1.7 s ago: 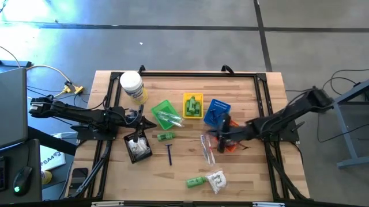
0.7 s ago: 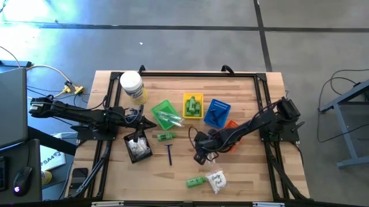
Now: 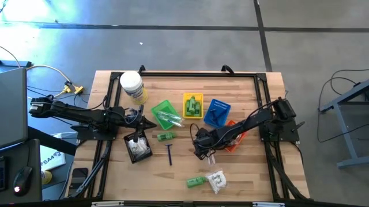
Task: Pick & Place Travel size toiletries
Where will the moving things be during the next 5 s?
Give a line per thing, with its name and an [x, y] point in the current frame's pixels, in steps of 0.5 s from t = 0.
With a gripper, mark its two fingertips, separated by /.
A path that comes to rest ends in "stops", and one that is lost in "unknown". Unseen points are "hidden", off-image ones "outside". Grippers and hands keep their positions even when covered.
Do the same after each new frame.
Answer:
white toothbrush in clear wrapper: [206, 151] [206, 150] [206, 150] [204, 143] [194, 131] [179, 117] [170, 118] [169, 118] [167, 118] [164, 117] [164, 116]
robot's left gripper: [157, 126]/[157, 126] [157, 126]/[157, 126] [157, 126]/[157, 126] [157, 126]/[157, 126] [154, 131]/[154, 131] [146, 139]/[146, 139] [147, 139]/[146, 139] [147, 139]/[147, 139] [147, 138]/[147, 139] [148, 139]/[148, 139] [149, 135]/[149, 135]
robot's right gripper: [201, 148]/[206, 143] [200, 149]/[204, 144] [195, 150]/[195, 150] [191, 147]/[191, 147] [185, 118]/[185, 118] [172, 111]/[172, 111] [167, 111]/[167, 111] [164, 112]/[164, 112] [163, 115]/[164, 109] [162, 111]/[162, 107] [175, 124]/[175, 124]

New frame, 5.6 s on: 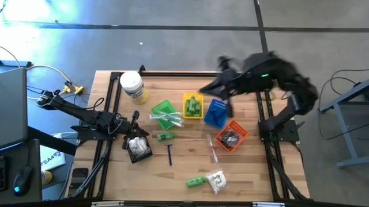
white toothbrush in clear wrapper: [164, 116] [164, 116] [164, 116] [164, 116] [164, 116] [164, 116] [164, 116] [165, 115] [170, 111] [170, 115] [170, 117]
robot's left gripper: [149, 135]/[149, 135] [149, 135]/[149, 135] [149, 134]/[149, 134] [152, 127]/[152, 127] [159, 118]/[160, 121] [164, 113]/[165, 121] [166, 110]/[167, 118] [166, 111]/[166, 116] [170, 111]/[170, 112] [175, 120]/[174, 120] [171, 116]/[170, 117]
robot's right gripper: [199, 92]/[199, 92] [223, 87]/[223, 87] [226, 109]/[226, 109] [223, 122]/[223, 122] [223, 125]/[223, 125] [223, 128]/[223, 128] stops

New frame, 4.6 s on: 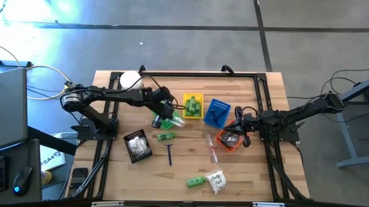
robot's left gripper: [173, 119]/[173, 119] [170, 116]/[170, 117] [169, 115]/[168, 120] [169, 116]/[167, 121] [168, 142]/[168, 143] [161, 133]/[161, 133] stops
robot's right gripper: [223, 129]/[223, 129] [223, 129]/[223, 129] [223, 129]/[223, 129] [223, 129]/[223, 129] [223, 128]/[223, 128] [223, 131]/[223, 131] [231, 164]/[231, 164] [229, 181]/[229, 178] [229, 185]/[232, 178] [225, 186]/[228, 179] [224, 184]/[225, 181]

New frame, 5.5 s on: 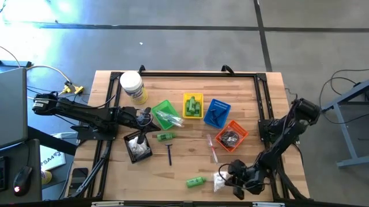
clear bag of white floss picks: [222, 181] [216, 151] [206, 130] [201, 129] [197, 134] [197, 136] [196, 137] [191, 138] [169, 129] [142, 131] [131, 125]
robot's left gripper: [161, 130]/[161, 131] [164, 129]/[164, 129] [170, 128]/[168, 136] [180, 130]/[176, 142] [192, 140]/[184, 152] [196, 136]/[190, 150] [196, 141]/[194, 145] [191, 143]/[191, 143] [167, 129]/[167, 130] [142, 129]/[142, 130] [132, 122]/[131, 123]
robot's right gripper: [225, 184]/[225, 184] [219, 157]/[219, 157] [208, 137]/[208, 136] [203, 136]/[203, 136] [199, 144]/[199, 144] [195, 143]/[195, 143] [195, 144]/[195, 143] [201, 148]/[202, 142] [220, 142]/[220, 133] [226, 137]/[226, 137] [229, 133]/[229, 133]

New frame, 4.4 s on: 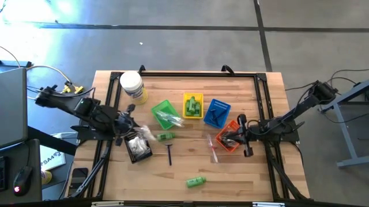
clear bag of white floss picks: [145, 133] [131, 124] [133, 132] [135, 141] [137, 149] [137, 149] [138, 148] [138, 147] stops
robot's left gripper: [144, 130]/[144, 130] [133, 123]/[132, 124] [134, 125]/[134, 126] [132, 134]/[132, 135] [130, 145]/[130, 145] [132, 144]/[131, 145] [133, 140]/[130, 145] [129, 135]/[125, 144] [129, 125]/[126, 135] [141, 112]/[143, 119] [155, 130]/[155, 131]

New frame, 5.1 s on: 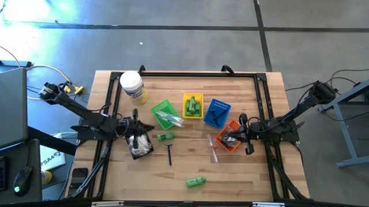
robot's left gripper: [155, 128]/[155, 129] [156, 118]/[156, 118] [157, 122]/[157, 122] stops
robot's right gripper: [228, 135]/[228, 135] [215, 128]/[215, 128] [187, 147]/[187, 145] [170, 157]/[171, 157] [170, 155]/[174, 149] [169, 156]/[174, 149] [169, 156]/[173, 149] [173, 154]/[177, 147] [177, 152]/[179, 147] [179, 152]/[179, 151] [180, 152]/[180, 151]

